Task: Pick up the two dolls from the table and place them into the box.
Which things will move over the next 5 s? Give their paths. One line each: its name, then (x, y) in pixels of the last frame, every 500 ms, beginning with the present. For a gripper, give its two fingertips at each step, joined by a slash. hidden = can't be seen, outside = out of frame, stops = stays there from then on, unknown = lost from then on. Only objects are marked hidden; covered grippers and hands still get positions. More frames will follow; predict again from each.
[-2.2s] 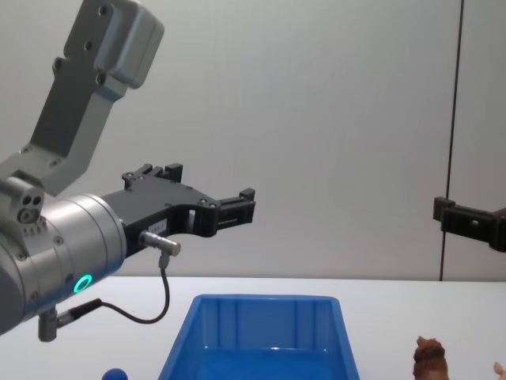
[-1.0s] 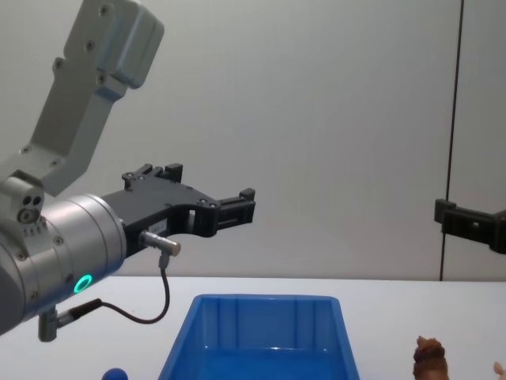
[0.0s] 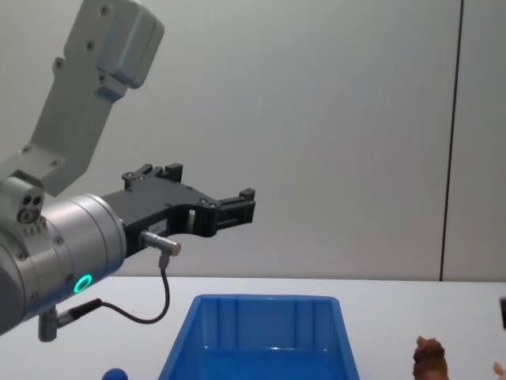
pink toy pig: (501, 372) (501, 372) (501, 372) (501, 372) (497, 365) (489, 322) (431, 275) (314, 315) (227, 370) stops
right gripper: (504, 312)/(504, 297) (504, 367)/(504, 350) outside outside outside (476, 347)/(502, 339) (412, 296)/(446, 286) (328, 287)/(372, 272) (276, 300)/(337, 279) (302, 315)/(374, 293) (351, 335)/(427, 314)

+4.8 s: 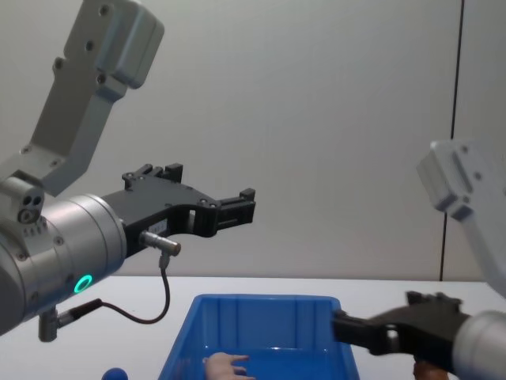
brown toy lion: (431, 364) (431, 364) (431, 364) (424, 358) (416, 350) (392, 305) (322, 314) (282, 343) (262, 363) stops
left gripper: (176, 174)/(249, 203) (176, 174)/(249, 203) (176, 174)/(249, 203) (176, 174)/(249, 203) (176, 174)/(249, 203) (176, 174)/(249, 203) (176, 174)/(249, 203) (176, 174)/(249, 203) (176, 174)/(249, 203) (170, 182)/(243, 209) (140, 216)/(213, 239)
right gripper: (338, 325)/(414, 302) (371, 350)/(447, 332) (404, 375)/(481, 361) (411, 376)/(470, 365) (412, 371)/(447, 362) (391, 317)/(422, 308) (328, 284)/(364, 273) (309, 294)/(365, 279) (332, 309)/(406, 292) (392, 313)/(473, 298) (410, 315)/(491, 300)

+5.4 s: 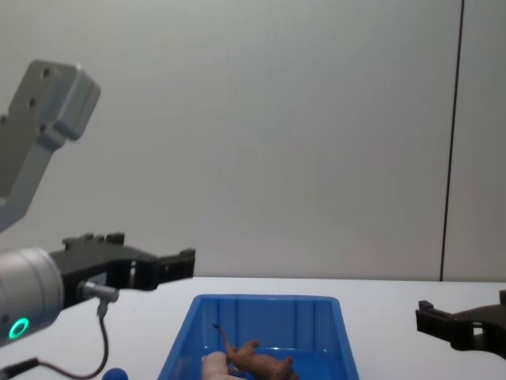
blue rounded toy: (115, 376) (115, 376) (115, 376) (115, 376) (116, 375) (119, 373) (125, 369) (166, 330) (206, 290) (247, 251) hidden
left gripper: (117, 243)/(189, 262) (98, 284)/(170, 301) (78, 325)/(150, 340) (80, 347)/(143, 359) (88, 365)/(140, 374) (99, 369)/(137, 377) (111, 365)/(136, 372) (151, 311)/(177, 319) (190, 257)/(218, 267) (229, 203)/(259, 214) (240, 191)/(296, 208)

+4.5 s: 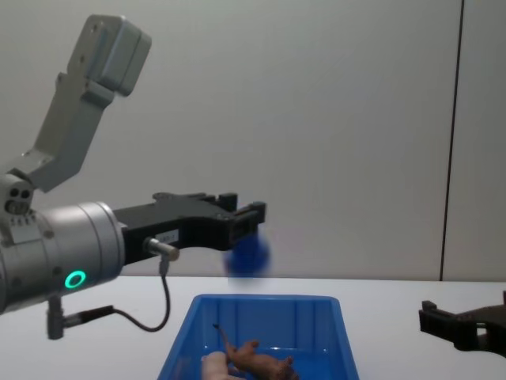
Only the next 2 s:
left gripper: (229, 203)/(259, 214) (240, 191)/(296, 208) (243, 187)/(305, 206) stops

